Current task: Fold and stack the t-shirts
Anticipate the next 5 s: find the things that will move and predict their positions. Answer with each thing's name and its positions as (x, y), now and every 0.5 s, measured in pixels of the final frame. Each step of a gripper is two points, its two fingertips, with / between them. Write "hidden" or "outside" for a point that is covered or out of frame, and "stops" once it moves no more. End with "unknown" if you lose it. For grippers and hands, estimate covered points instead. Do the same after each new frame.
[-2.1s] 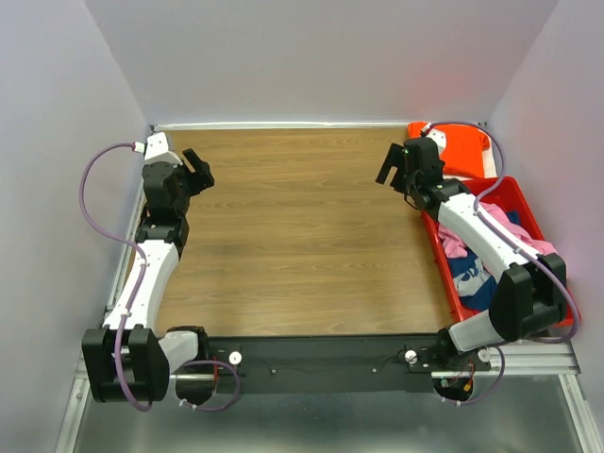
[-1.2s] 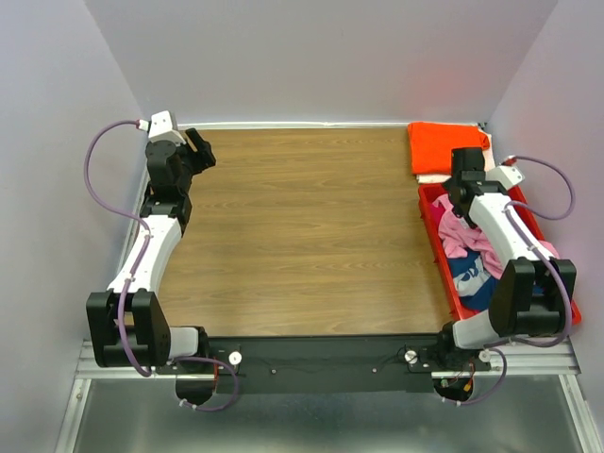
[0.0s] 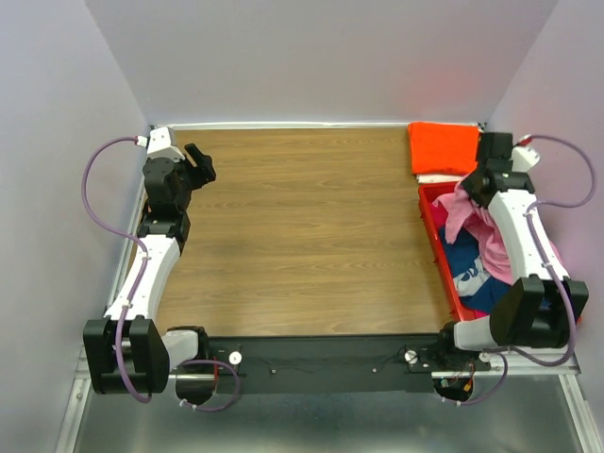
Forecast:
pink t-shirt: (492, 231) (457, 169) (323, 102) (309, 145) (308, 184) (308, 184) (308, 184) (308, 184) (308, 184) (309, 182) (298, 157)
robot's left gripper: (187, 163)/(209, 157) (186, 152)/(208, 146) (183, 150)/(206, 143) (183, 166)/(205, 158) (211, 191)/(227, 186) (226, 199)/(239, 195) (231, 200)/(240, 198) (238, 200)/(240, 199) (239, 200)/(241, 199) (243, 198)/(243, 198) (177, 89)/(177, 89)
robot's right gripper: (473, 192)/(473, 192) (438, 84)/(438, 84) (344, 36)/(344, 36) (347, 145)/(375, 148) (338, 180)/(363, 183) (339, 195)/(363, 198) (348, 199)/(371, 203) (361, 210)/(377, 214) (365, 219)/(376, 222) (372, 215)/(372, 215) (425, 91)/(425, 91)

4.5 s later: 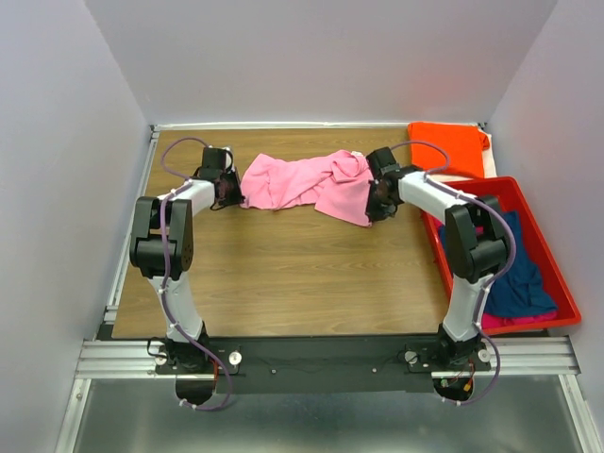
pink t-shirt: (310, 184) (299, 158) (288, 133) (286, 138) (287, 148) (288, 158) (293, 116) (310, 119) (324, 155) (295, 107) (316, 122)
robot's left gripper: (243, 200)/(243, 200) (182, 93)/(182, 93) (166, 84)/(166, 84) (167, 84)/(167, 84) (187, 127)/(187, 127) (186, 125)/(186, 125) (162, 27)/(162, 27) (155, 35)/(155, 35) (208, 74)/(208, 74) (199, 28)/(199, 28) (209, 116)/(209, 116)
robot's right gripper: (372, 219)/(372, 219) (425, 97)/(425, 97) (445, 69)/(445, 69) (434, 54)/(434, 54) (384, 117)/(384, 117) (387, 107)/(387, 107) (430, 9)/(430, 9) (494, 6)/(494, 6) (416, 18)/(416, 18) (411, 21)/(411, 21) (416, 110)/(416, 110)

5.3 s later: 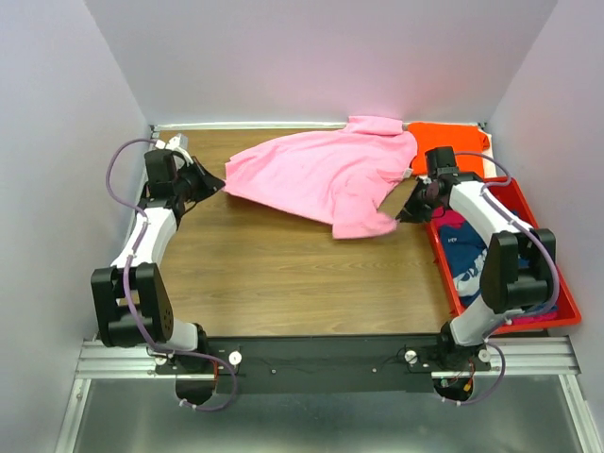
pink t-shirt: (329, 174) (325, 184) (325, 184) (325, 184) (325, 184) (322, 185) (320, 187) (319, 179) (317, 141) (292, 114) (286, 105)
robot's left gripper: (224, 182)/(224, 182) (228, 185)/(228, 185) (230, 189)/(230, 189) (230, 192)/(230, 192) (230, 194)/(230, 194) (230, 195)/(230, 195) (230, 197)/(230, 197) (227, 193)/(227, 193) (215, 94)/(215, 94) (157, 27)/(157, 27) (109, 12)/(109, 12)
robot's right gripper: (398, 217)/(400, 219) (383, 227)/(395, 233) (337, 213)/(350, 214) (309, 240)/(320, 237) (313, 246)/(323, 243) (313, 248)/(320, 245) (320, 246)/(321, 245) (351, 209)/(351, 209) (399, 118)/(399, 118) (453, 36)/(453, 36) outside

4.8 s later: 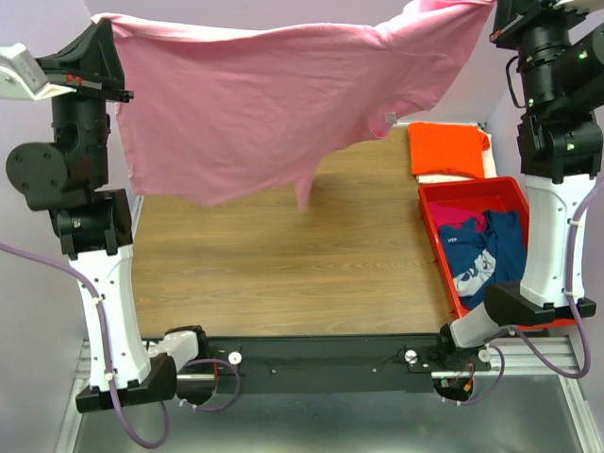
pink t-shirt: (274, 98) (305, 116) (322, 112) (317, 134) (312, 157) (304, 195) (296, 241) (296, 240) (294, 233) (291, 217) (289, 212)
robot's left gripper: (103, 15)/(103, 15) (175, 45)/(175, 45) (176, 58)/(176, 58) (100, 91)/(100, 91) (74, 100)/(74, 100) (180, 151)/(199, 139) (206, 167)/(227, 156) (213, 203)/(233, 191) (215, 191)/(234, 179) (217, 171)/(235, 160) (217, 165)/(236, 155)
robot's right gripper: outside outside outside outside outside (373, 78)/(387, 83) (366, 112)/(389, 120) (326, 168)/(347, 171) (326, 174)/(346, 177) (323, 159)/(344, 163) (322, 158)/(343, 161)

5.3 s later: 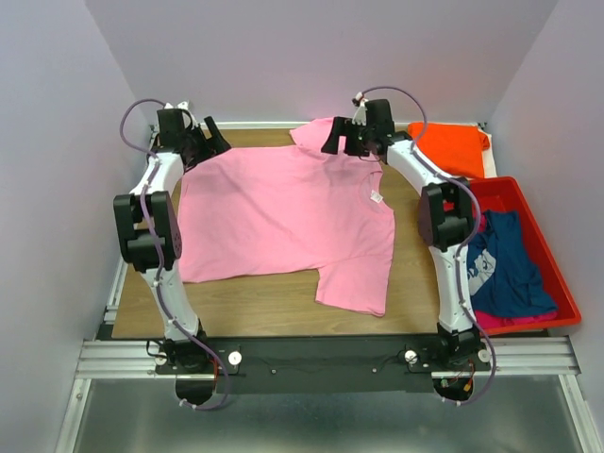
pink t-shirt: (289, 212) (289, 212) (288, 206) (290, 196) (294, 189) stops
robot's left gripper: (207, 157)/(229, 147) (209, 191)/(230, 181) (208, 188)/(229, 179) (211, 171)/(231, 163) (213, 165)/(234, 158) (180, 203)/(204, 190) (162, 236)/(184, 218) (173, 242)/(183, 233) (180, 234)/(180, 234) (182, 227)/(182, 227) (185, 227)/(185, 227)
robot's right gripper: (322, 151)/(342, 153) (322, 173)/(343, 175) (325, 177)/(346, 182) (333, 158)/(352, 166) (335, 150)/(353, 158) (336, 154)/(355, 161) (342, 142)/(362, 148) (343, 153)/(364, 159) (347, 160)/(368, 166) (349, 223)/(371, 225) (370, 268)/(383, 269)

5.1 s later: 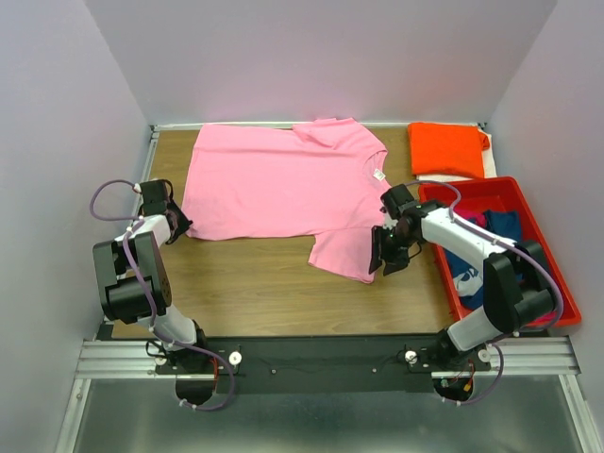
pink t-shirt: (294, 189) (294, 189) (294, 189) (294, 189) (294, 190) (293, 195) (293, 197) (293, 190) (293, 182) (293, 175) (293, 174)
robot's left gripper: (185, 227)/(185, 227) (186, 229)/(186, 229) (185, 229)/(185, 229) (182, 231)/(182, 231) (181, 234)/(181, 234) (176, 233)/(176, 233) (178, 233)/(178, 233) (180, 208)/(180, 208) (182, 190)/(182, 190) (181, 180)/(181, 180) (185, 176)/(185, 176)
robot's right gripper: (370, 271)/(383, 273) (369, 279)/(380, 281) (367, 281)/(375, 282) (370, 285)/(370, 285) (374, 285)/(374, 285) (384, 287)/(384, 287) (383, 256)/(383, 256) (376, 213)/(376, 213) (380, 172)/(380, 172) (378, 158)/(378, 158) (375, 157)/(375, 157)

